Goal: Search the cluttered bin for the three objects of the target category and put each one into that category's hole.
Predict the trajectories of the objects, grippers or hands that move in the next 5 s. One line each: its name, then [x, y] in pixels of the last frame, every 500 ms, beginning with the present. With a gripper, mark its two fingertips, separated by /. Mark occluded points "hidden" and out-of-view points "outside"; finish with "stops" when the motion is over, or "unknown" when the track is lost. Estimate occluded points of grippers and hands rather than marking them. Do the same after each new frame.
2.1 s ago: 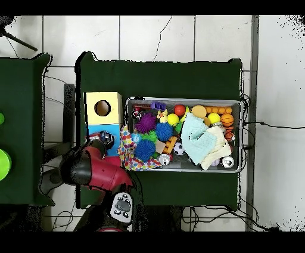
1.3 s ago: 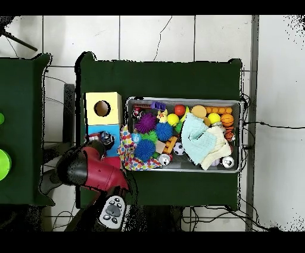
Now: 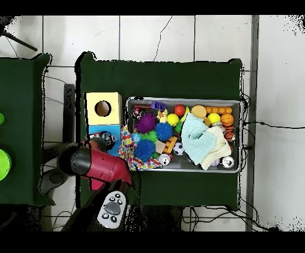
gripper: [104, 137]/[106, 143] [104, 143]/[106, 150] [105, 145]/[107, 151] [104, 141]/[107, 148] [102, 138]/[104, 145] [103, 135]/[105, 141] [102, 135]/[104, 141] [102, 135]/[104, 141] [101, 135]/[103, 141] [96, 136]/[97, 142] [93, 136]/[94, 141]

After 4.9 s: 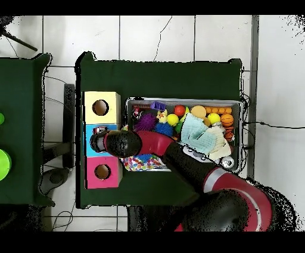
gripper: [93, 136]/[94, 141] [95, 134]/[96, 139] [98, 134]/[99, 139] [99, 133]/[100, 139] [99, 133]/[100, 139] [99, 133]/[100, 139] [99, 133]/[100, 139] [99, 134]/[100, 139] [98, 134]/[100, 141] [100, 139]/[102, 146] [105, 140]/[106, 147]

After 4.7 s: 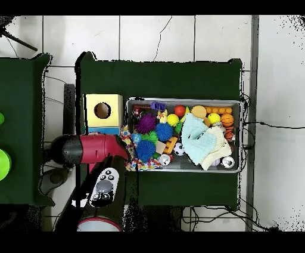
gripper: [102, 140]/[104, 147] [105, 140]/[106, 147] [105, 140]/[106, 146] [105, 140]/[106, 145] [105, 141]/[106, 146] [105, 141]/[106, 146] [105, 141]/[106, 146] [105, 136]/[108, 146] [106, 136]/[109, 146] [107, 135]/[109, 144] [120, 127]/[121, 138]

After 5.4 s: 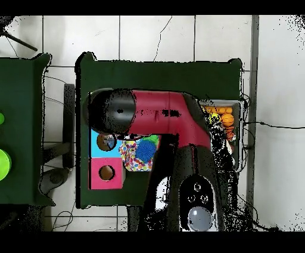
gripper: [134, 119]/[136, 131] [167, 98]/[172, 110] [195, 89]/[202, 99] [196, 93]/[204, 101] [187, 90]/[194, 98] [183, 92]/[191, 98] [199, 99]/[207, 105] [214, 101]/[223, 106] [209, 97]/[217, 102] [189, 105]/[198, 109] [188, 121]/[196, 125]

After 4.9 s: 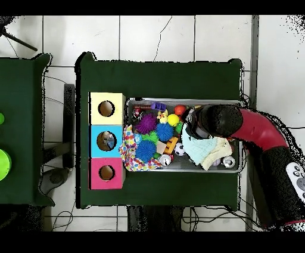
gripper: [186, 118]/[194, 123] [199, 127]/[207, 132] [208, 133]/[216, 139] [202, 144]/[209, 150] [192, 147]/[199, 152] [191, 145]/[198, 151] [204, 140]/[211, 145] [220, 134]/[220, 134] [218, 132]/[218, 132] [207, 135]/[211, 138] [202, 134]/[210, 139]

